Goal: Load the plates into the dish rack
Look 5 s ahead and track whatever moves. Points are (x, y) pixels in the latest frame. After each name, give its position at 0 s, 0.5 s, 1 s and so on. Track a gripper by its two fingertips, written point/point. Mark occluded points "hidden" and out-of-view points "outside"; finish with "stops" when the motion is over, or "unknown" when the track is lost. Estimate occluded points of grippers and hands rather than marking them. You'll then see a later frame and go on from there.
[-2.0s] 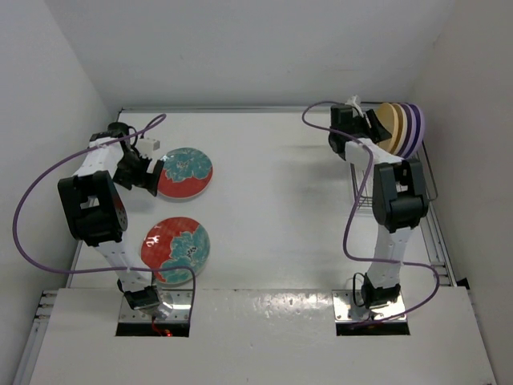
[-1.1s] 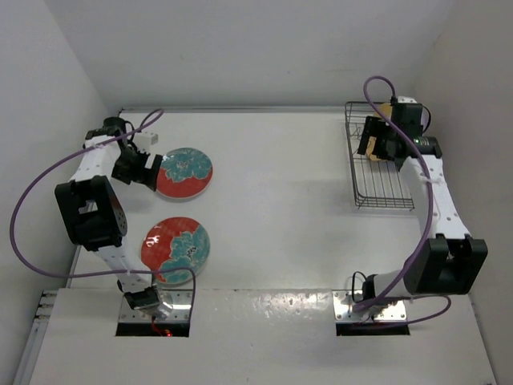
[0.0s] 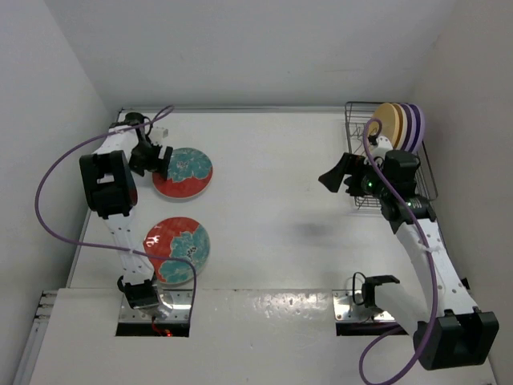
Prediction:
red and teal floral plate: (183, 172) (193, 180) (206, 187) (222, 189) (224, 201) (224, 199) (250, 178) (301, 146) (379, 106) (383, 133) (375, 133)
robot's left gripper: (144, 175)/(166, 178) (168, 176)/(169, 176) (184, 178)/(184, 178) (201, 172)/(201, 172) (206, 179)/(206, 180) (205, 177)/(205, 177) (194, 167)/(207, 171) (166, 151)/(185, 157) (159, 158)/(179, 164) (157, 160)/(177, 165) (158, 164)/(177, 170)
robot's right gripper: (321, 177)/(343, 179) (311, 183)/(335, 182) (280, 199)/(301, 194) (250, 204)/(267, 204) (249, 203)/(257, 205) (246, 206)/(246, 206) (273, 184)/(273, 184) (324, 148)/(324, 148) (401, 108)/(401, 108) (401, 117)/(402, 117) (388, 118)/(389, 118)

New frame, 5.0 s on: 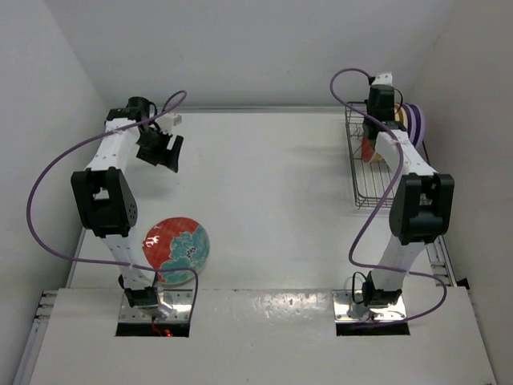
red and teal floral plate: (176, 250) (177, 251) (180, 253) (196, 243) (217, 229) (228, 207) (310, 111) (369, 105) (367, 131) stops
robot's left gripper: (158, 164)/(177, 170) (140, 216)/(155, 225) (153, 244)/(158, 247) (175, 225)/(175, 225) (199, 208)/(199, 208) (198, 193)/(201, 196) (142, 159)/(163, 163) (142, 175)/(164, 178) (143, 178)/(164, 181) (145, 175)/(167, 179) (147, 168)/(169, 174)
robot's right gripper: (388, 118)/(389, 118) (370, 117)/(399, 116) (349, 120)/(381, 116) (287, 212)/(308, 206) (238, 215)/(250, 213) (239, 212)/(240, 212) (322, 105)/(324, 105) (384, 104)/(387, 104) (375, 126)/(377, 126) (374, 111)/(400, 112) (375, 133)/(409, 138)

